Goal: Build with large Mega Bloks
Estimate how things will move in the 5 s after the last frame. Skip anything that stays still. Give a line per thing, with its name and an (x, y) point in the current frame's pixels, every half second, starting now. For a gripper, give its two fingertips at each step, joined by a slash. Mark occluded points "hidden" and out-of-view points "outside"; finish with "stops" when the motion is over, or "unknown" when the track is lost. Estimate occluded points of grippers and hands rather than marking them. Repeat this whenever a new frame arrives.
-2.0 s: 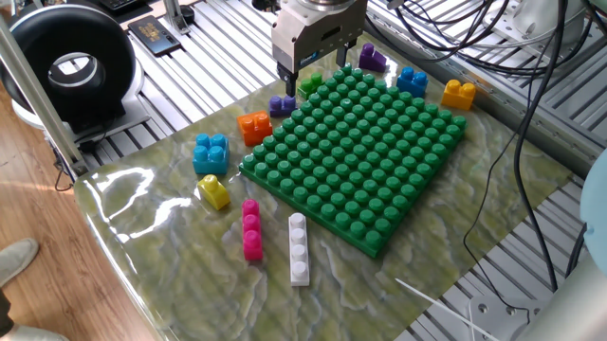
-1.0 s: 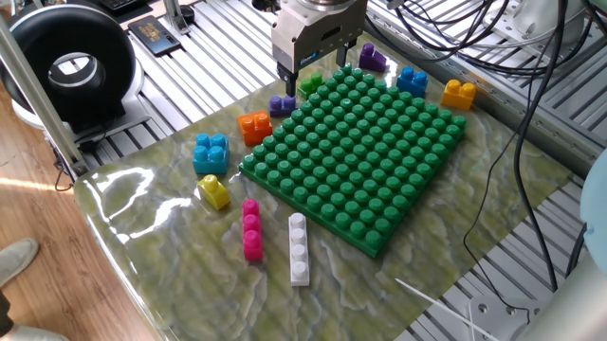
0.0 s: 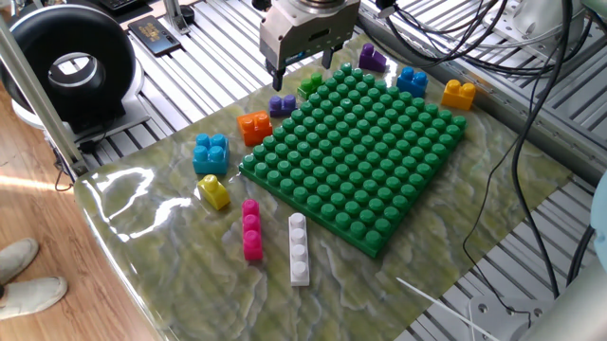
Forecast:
robot gripper: (277, 89)/(326, 67) (280, 87)/(321, 69) (285, 84)/(314, 71) (290, 81)/(307, 74) (295, 79)/(302, 76) (295, 79)/(302, 76) (298, 82)/(305, 79) (311, 91)/(317, 87) stops

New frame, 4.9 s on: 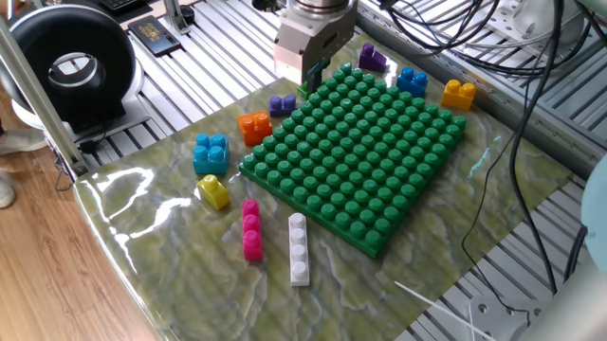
robot gripper: (311, 93)/(317, 88) (312, 95)/(317, 90) (313, 94)/(317, 90) (314, 92)/(318, 88) (304, 92)/(309, 87) (285, 94)/(290, 89) (258, 101)/(263, 97) (249, 106)/(254, 101) (239, 112)/(246, 104) (219, 123)/(230, 107) (199, 134)/(213, 110)

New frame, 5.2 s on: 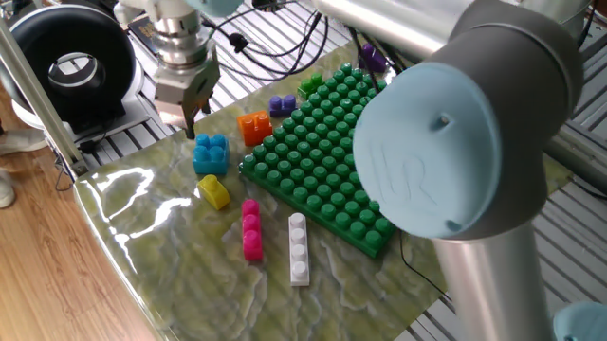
robot gripper: (191, 138)/(206, 112) (191, 149)/(206, 123) (200, 157)/(213, 130) (199, 158)/(211, 132) (198, 163)/(211, 135) (198, 167)/(212, 139) (200, 168)/(212, 140) (201, 167)/(211, 145) (201, 167)/(210, 148) (200, 166)/(209, 147) (197, 163)/(207, 145)

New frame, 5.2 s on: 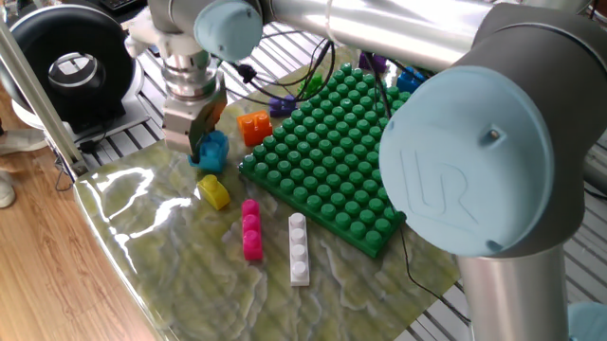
light blue 2x2 block: (209, 152) (217, 134) (238, 121) (270, 115) (283, 110) (291, 110) (296, 117) (304, 125) (309, 130) (311, 135) (311, 139)
robot gripper: (195, 162)/(207, 144) (202, 144)/(216, 127) (224, 131)/(238, 114) (254, 124)/(269, 108) (267, 119)/(282, 103) (275, 118)/(291, 102) (279, 125)/(296, 109) (287, 132)/(304, 117) (293, 137)/(309, 122) (295, 142)/(311, 126) (294, 145)/(311, 129)

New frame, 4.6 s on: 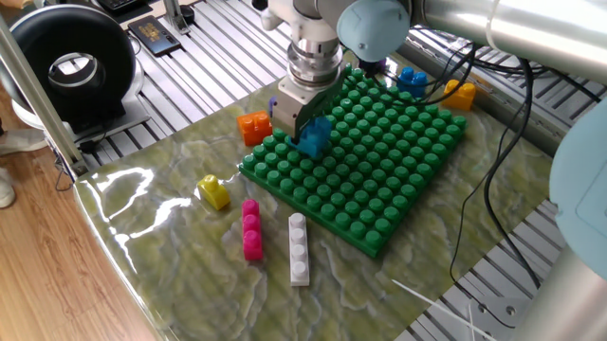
light blue 2x2 block: (311, 136) (311, 139) (314, 140) (316, 141) stops
robot gripper: (295, 143)/(311, 127) (294, 146)/(311, 130) (298, 147)/(314, 131) (300, 148)/(316, 131) (301, 148)/(317, 132) (302, 149)/(318, 133) (303, 151)/(319, 134) (304, 152)/(320, 135) (306, 152)/(322, 135) (306, 152)/(322, 135) (302, 156)/(325, 129)

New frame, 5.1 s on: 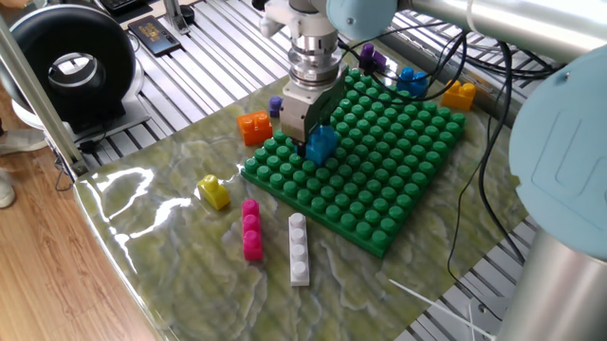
robot gripper: (302, 156)/(326, 128) (301, 152)/(326, 123) (304, 140)/(325, 113) (301, 130)/(318, 109) (300, 126)/(312, 113) (298, 126)/(309, 116) (295, 127)/(309, 116) (298, 128)/(310, 117) stops

